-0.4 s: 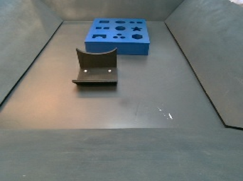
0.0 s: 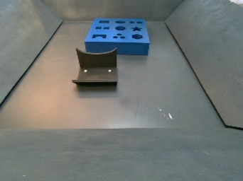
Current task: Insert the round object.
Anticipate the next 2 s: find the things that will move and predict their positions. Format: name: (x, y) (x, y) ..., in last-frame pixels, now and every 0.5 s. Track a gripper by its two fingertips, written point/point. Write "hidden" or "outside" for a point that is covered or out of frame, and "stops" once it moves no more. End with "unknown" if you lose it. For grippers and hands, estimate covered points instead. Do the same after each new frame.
brown round peg: hidden (124, 5) (121, 14) (119, 19) (117, 25)
robot gripper: outside outside (115, 11)/(128, 11) (113, 19)/(126, 19) (111, 28)/(123, 28)

